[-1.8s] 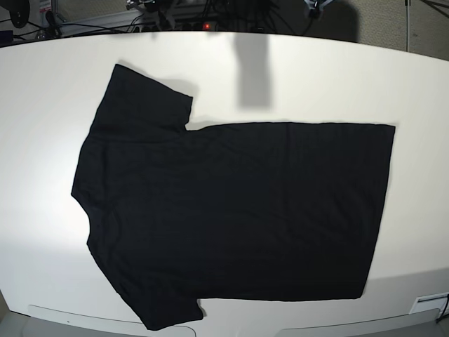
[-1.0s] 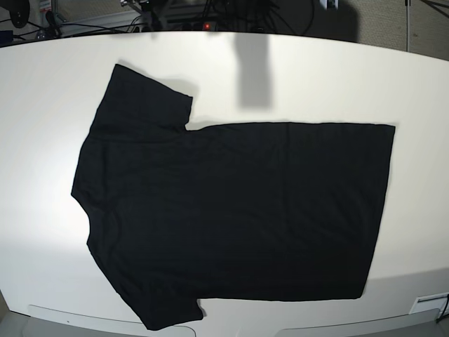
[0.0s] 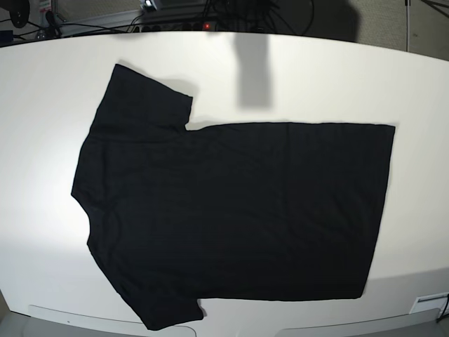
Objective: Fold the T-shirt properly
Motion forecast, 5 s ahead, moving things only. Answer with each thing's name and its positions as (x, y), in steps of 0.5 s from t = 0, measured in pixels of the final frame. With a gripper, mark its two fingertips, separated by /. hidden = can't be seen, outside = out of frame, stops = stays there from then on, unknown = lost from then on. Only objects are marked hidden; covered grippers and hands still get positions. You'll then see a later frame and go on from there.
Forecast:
robot's left gripper: outside outside (375, 33)/(364, 25) (389, 100)/(382, 88) (368, 115)/(364, 103) (373, 126)/(369, 115) (366, 119)/(364, 111) (361, 113)/(361, 112) stops
robot's right gripper: outside outside (131, 4)/(123, 11) (116, 31)/(107, 38) (118, 29)/(109, 36) (118, 30)/(109, 36) (121, 36)/(112, 43) (115, 41)/(102, 54) (116, 69)/(103, 93) (97, 83)/(86, 105) (120, 84)/(113, 106)

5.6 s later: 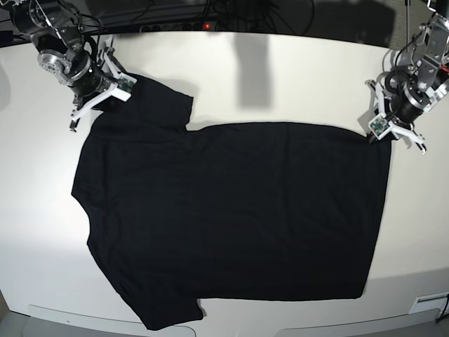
black T-shirt: (219, 204) (219, 177) (219, 161) (222, 183) (225, 196) (226, 200) (227, 200) (227, 200) (227, 200) (225, 192) (221, 167)
robot's left gripper: (357, 114)/(357, 114) (349, 81)/(349, 80) (376, 85)/(376, 84) (371, 128)/(370, 128) (368, 153)/(368, 153) (366, 158)/(366, 158) (369, 158)/(364, 155) (387, 185)/(378, 181) (362, 156)/(362, 156) (358, 141)/(358, 141) (354, 96)/(353, 96)
robot's right gripper: (124, 87)/(124, 87) (115, 70)/(114, 70) (97, 71)/(96, 72) (87, 125)/(86, 126) (83, 158)/(83, 159) (98, 166)/(97, 166) (105, 170)/(104, 171) (108, 184)/(96, 193) (126, 178)/(126, 179) (124, 145)/(124, 145) (120, 99)/(120, 99)

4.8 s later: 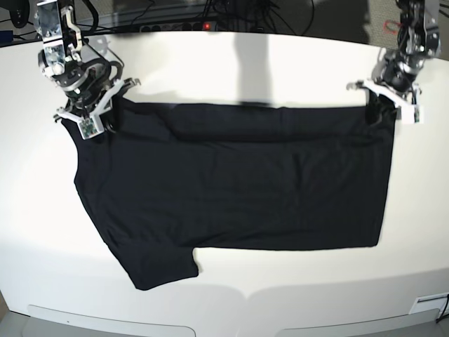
black T-shirt: (223, 180) (218, 147) (221, 129) (224, 124) stops
robot's left gripper: (356, 114)/(356, 114) (353, 78)/(353, 78) (369, 64)/(369, 64) (390, 103)/(389, 103) (395, 185)/(383, 184) (380, 198)/(371, 198) (364, 191)/(363, 191) (370, 192)/(369, 192) (359, 195)/(358, 195) stops
robot's right gripper: (126, 116)/(126, 116) (115, 75)/(115, 75) (118, 67)/(118, 67) (81, 108)/(81, 108) (82, 129)/(81, 130) (82, 126)/(81, 126) (77, 149)/(77, 150) (107, 187)/(89, 193) (95, 231)/(80, 235) (119, 219)/(105, 224) (120, 217)/(106, 223)

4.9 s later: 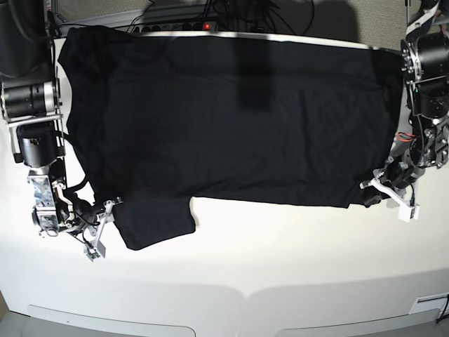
black T-shirt: (223, 123) (222, 125) (222, 126) (221, 130) (222, 119) (225, 102) (229, 95) (233, 91) stops
robot's left gripper: (359, 196)/(358, 196) (359, 196)/(358, 196) (359, 196)/(358, 196) (357, 204)/(357, 204) (372, 184)/(371, 184) (391, 147)/(390, 147) (394, 112)/(393, 112) (408, 115)/(391, 109) (415, 108)/(398, 105) (397, 81)/(383, 80) (421, 92)/(410, 94)
robot's right gripper: (119, 219)/(105, 225) (117, 211)/(105, 216) (113, 214)/(113, 215) (118, 229)/(117, 230) (98, 197)/(97, 197) (82, 153)/(81, 153) (95, 114)/(94, 114) (106, 106)/(89, 114) (122, 117)/(105, 126) (153, 107)/(136, 119) (153, 108)/(137, 120)

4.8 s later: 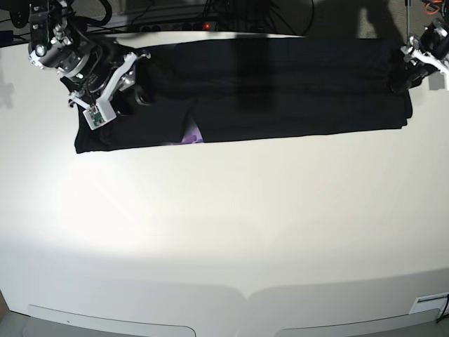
black T-shirt: (234, 91) (234, 91) (242, 92) (256, 94) (267, 95) (232, 95) (197, 98) (192, 99) stops
robot's left gripper: (404, 89)/(393, 90) (408, 83)/(397, 86) (387, 91)/(378, 95) (387, 101)/(386, 101) (411, 109)/(410, 110) (328, 106)/(327, 106) (270, 121)/(269, 121) (242, 124)/(240, 123) (204, 120)/(202, 119) (206, 118)/(189, 111) (216, 134)/(199, 123)
robot's right gripper: (153, 108)/(136, 120) (153, 110)/(137, 122) (153, 114)/(136, 125) (153, 112)/(136, 124) (158, 114)/(141, 126) (159, 115)/(142, 127) (159, 115)/(142, 127) (157, 114)/(141, 127) (157, 116)/(141, 128) stops

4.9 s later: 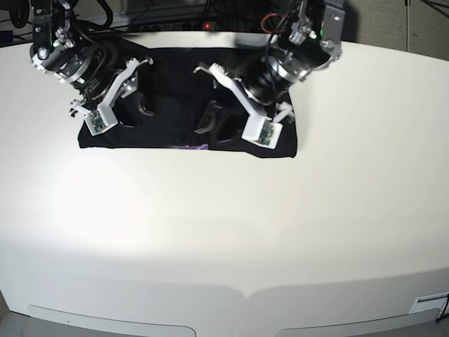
black T-shirt: (189, 98) (189, 98) (242, 114) (263, 126) (267, 128) (267, 128) (267, 128) (267, 128) (268, 127) (276, 125) (256, 130)
robot's left gripper: (208, 132)/(189, 121) (249, 105)/(243, 102) (315, 116)/(310, 115) (343, 127)/(338, 127) (313, 120)/(308, 119) (249, 89)/(243, 87) (282, 125)/(276, 122) (370, 111)/(364, 110) (377, 111)/(372, 110) stops
robot's right gripper: (157, 118)/(140, 130) (157, 116)/(140, 129) (142, 119)/(125, 129) (132, 122)/(116, 131) (132, 160)/(116, 169) (132, 160)/(116, 169) (140, 162)/(125, 168) (167, 156)/(153, 164) (177, 152)/(164, 156) (216, 144)/(203, 148) (201, 155)/(200, 156)

